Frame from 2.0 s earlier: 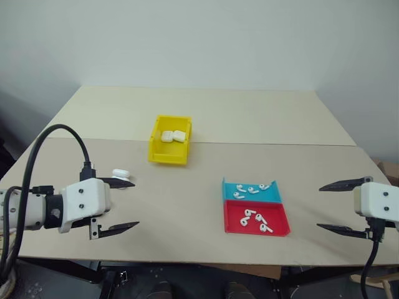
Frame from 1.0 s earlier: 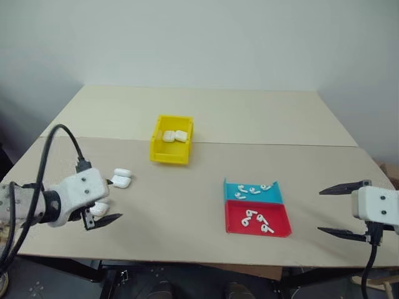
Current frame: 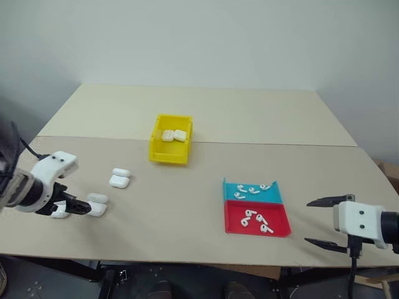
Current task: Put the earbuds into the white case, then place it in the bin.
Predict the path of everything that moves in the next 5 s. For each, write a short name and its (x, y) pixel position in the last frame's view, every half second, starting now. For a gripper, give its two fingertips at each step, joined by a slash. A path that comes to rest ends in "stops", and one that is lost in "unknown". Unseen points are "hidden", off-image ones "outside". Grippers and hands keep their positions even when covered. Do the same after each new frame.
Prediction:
white earbud charging case: (96, 205) (96, 205) (96, 205) (96, 204) (134, 176) (177, 187) (178, 197) stops
left gripper: (70, 194)/(92, 209) (84, 199)/(104, 212) (87, 200)/(107, 212) (88, 202)/(106, 210) (128, 172)/(144, 189) (174, 178)/(188, 200) (177, 185)/(189, 212) (178, 188)/(190, 217) stops
right gripper: (306, 205)/(304, 239) (307, 206)/(304, 239) (308, 206)/(304, 238) (309, 205)/(305, 237) (307, 192)/(306, 226) (287, 198)/(290, 231) (271, 209)/(272, 234) (261, 217)/(262, 235) (260, 222)/(259, 233) stops

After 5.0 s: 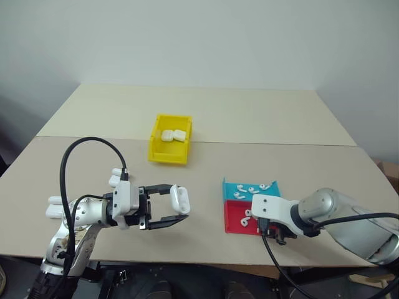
white earbud charging case: (180, 199) (183, 195) (187, 190) (202, 179) (215, 172) (226, 166) (226, 167) (226, 168) (208, 188) (185, 215) (189, 216)
white earbud: hidden hidden (261, 185) (250, 162) (240, 152) (231, 144) (231, 149) (230, 160) (212, 181) (189, 207) (192, 207)
left gripper: (178, 187)/(189, 216) (181, 183)/(193, 213) (184, 178)/(198, 209) (199, 168)/(214, 201) (212, 161)/(228, 196) (223, 155)/(239, 192) (223, 155)/(239, 192) (223, 156)/(239, 194) (205, 175)/(218, 211) (184, 199)/(192, 233) (188, 200)/(196, 233)
right gripper: (259, 224)/(259, 232) (259, 207)/(258, 215) (259, 185)/(257, 194) (248, 157)/(245, 167) (236, 144)/(235, 158) (226, 135)/(226, 151) (226, 141)/(225, 156) (230, 131)/(229, 166) (237, 147)/(236, 177) (252, 166)/(255, 184) (257, 178)/(265, 190)

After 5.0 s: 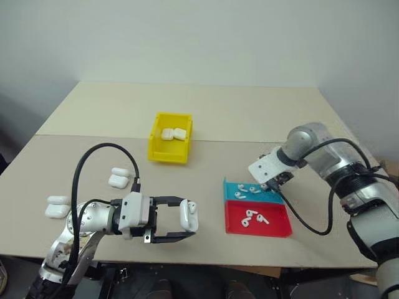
white earbud charging case: (189, 216) (190, 216) (190, 216) (191, 216) (191, 216) (191, 216) (191, 217) (195, 208) (210, 176) (228, 164) (228, 163)
white earbud: (192, 207) (193, 207) (194, 207) (194, 207) (195, 207) (195, 208) (195, 209) (198, 199) (213, 168) (231, 156) (232, 154)
white earbud: (264, 187) hidden hidden hidden hidden hidden hidden (257, 172) (257, 147) (246, 153) (240, 161)
left gripper: (188, 200)/(196, 233) (188, 200)/(196, 233) (189, 200)/(197, 233) (190, 200)/(197, 233) (190, 200)/(198, 233) (190, 201)/(198, 234) (190, 201)/(198, 234) (193, 192)/(202, 225) (207, 162)/(221, 195) (224, 151)/(239, 186) (225, 151)/(240, 184)
right gripper: (257, 178)/(265, 190) (258, 181)/(267, 191) (260, 183)/(266, 190) (261, 183)/(266, 190) (261, 183)/(266, 190) (261, 183)/(265, 190) (261, 184)/(264, 189) (256, 168)/(258, 176) (257, 141)/(253, 152) (246, 146)/(241, 158) (241, 155)/(235, 167)

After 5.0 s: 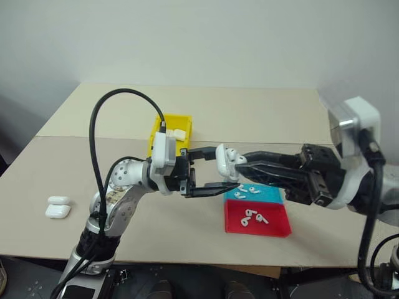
white earbud charging case: (228, 163) (229, 165) (229, 167) (229, 167) (231, 167) (239, 169) (237, 173) (236, 168) (211, 144) (174, 137) (174, 145)
white earbud: (240, 161) (239, 163) (236, 167) (235, 171) (238, 174) (246, 175) hidden hidden hidden hidden hidden
left gripper: (225, 151)/(240, 184) (226, 153)/(241, 187) (226, 155)/(241, 189) (226, 155)/(241, 189) (229, 155)/(241, 187) (234, 156)/(247, 187) (232, 161)/(244, 191) (233, 155)/(244, 184) (206, 136)/(220, 154) (167, 133)/(181, 138) (160, 134)/(185, 144)
right gripper: (241, 155)/(235, 167) (239, 158)/(233, 169) (236, 161)/(230, 172) (232, 164)/(229, 178) (253, 140)/(251, 154) (218, 159)/(216, 163) (220, 167)/(219, 170) (228, 152)/(227, 155) (251, 144)/(251, 146) (272, 163)/(272, 165) (273, 165)/(273, 167)

